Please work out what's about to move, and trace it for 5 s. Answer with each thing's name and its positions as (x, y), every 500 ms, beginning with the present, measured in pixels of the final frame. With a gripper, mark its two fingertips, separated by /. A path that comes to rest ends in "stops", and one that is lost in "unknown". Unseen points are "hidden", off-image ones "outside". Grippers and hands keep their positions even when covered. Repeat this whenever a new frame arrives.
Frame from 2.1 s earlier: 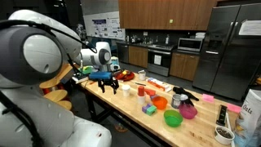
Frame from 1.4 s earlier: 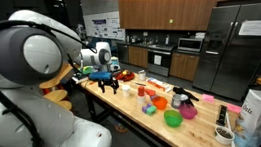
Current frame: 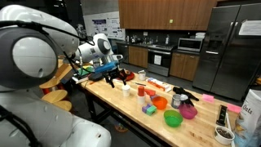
gripper: (126, 85)/(115, 88) (146, 59)/(135, 67) (147, 61)/(136, 64) (139, 69)/(128, 69) (138, 70)/(128, 69) (138, 70)/(128, 69) (130, 75)/(120, 72) (130, 73)/(118, 71) (134, 75)/(123, 73) (135, 79)/(125, 77) (133, 82)/(124, 80)

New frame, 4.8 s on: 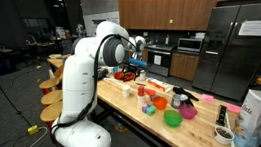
gripper: (134, 81)/(124, 79) (132, 84)/(123, 81) (131, 86)/(123, 83) (131, 88)/(123, 85) (130, 90)/(122, 86) (128, 90)/(123, 87) (126, 88)/(126, 88) (127, 87)/(125, 86) (131, 81)/(124, 78) (130, 78)/(121, 73) (127, 79)/(120, 73)

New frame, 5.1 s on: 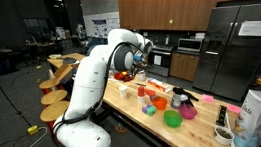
gripper: (127, 78)/(120, 73) (125, 76)/(121, 71) (124, 75)/(120, 70) (129, 73)/(127, 70) (134, 72)/(135, 70) (135, 74)/(139, 74) (131, 80)/(138, 82) (126, 82)/(135, 86) (127, 79)/(136, 84) (128, 78)/(137, 82) (138, 82)/(148, 87)

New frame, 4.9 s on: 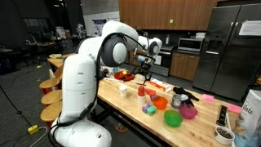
white paper cup: (141, 98) (141, 98) (141, 98) (141, 98) (141, 98) (141, 98) (142, 98) (145, 97) (146, 96) (144, 95) (144, 95)
red cylindrical block: (141, 92) (141, 92) (141, 92) (141, 92) (141, 92) (141, 92) (141, 93) (148, 92) (153, 92) stops
gripper: (133, 80)/(143, 85) (147, 85)/(157, 90) (139, 82)/(148, 87) (129, 82)/(137, 88) (131, 87)/(139, 92) (131, 88)/(139, 93) (133, 89)/(138, 93) (136, 91)/(138, 92) (138, 92)/(138, 92) (138, 90)/(141, 92) (136, 89)/(143, 93)

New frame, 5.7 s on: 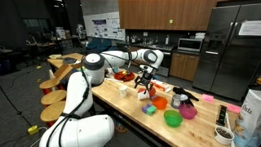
gripper: (135, 89)/(144, 94) (135, 88)/(143, 94) (135, 88)/(143, 94) (135, 89)/(144, 94) (145, 99)/(154, 103) (153, 108)/(162, 111) (164, 109)/(175, 109) (166, 108)/(177, 107) (176, 98)/(187, 96) (170, 97)/(181, 95) (165, 105)/(175, 107)

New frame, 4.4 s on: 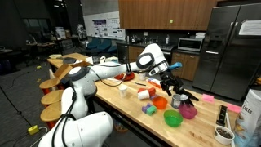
green plastic bowl: (173, 118) (173, 118) (173, 118) (173, 119) (172, 120) (175, 108) (178, 96) (179, 83) (174, 85) (169, 95) (166, 102)
gripper: (171, 96)/(182, 94) (166, 104)/(176, 105) (161, 108)/(171, 112) (160, 111)/(166, 115) (163, 116)/(164, 117) (171, 114)/(172, 114) (174, 98)/(175, 99) (170, 86)/(171, 86) (167, 83)/(167, 82) (160, 95)/(161, 95) (156, 104)/(157, 104)

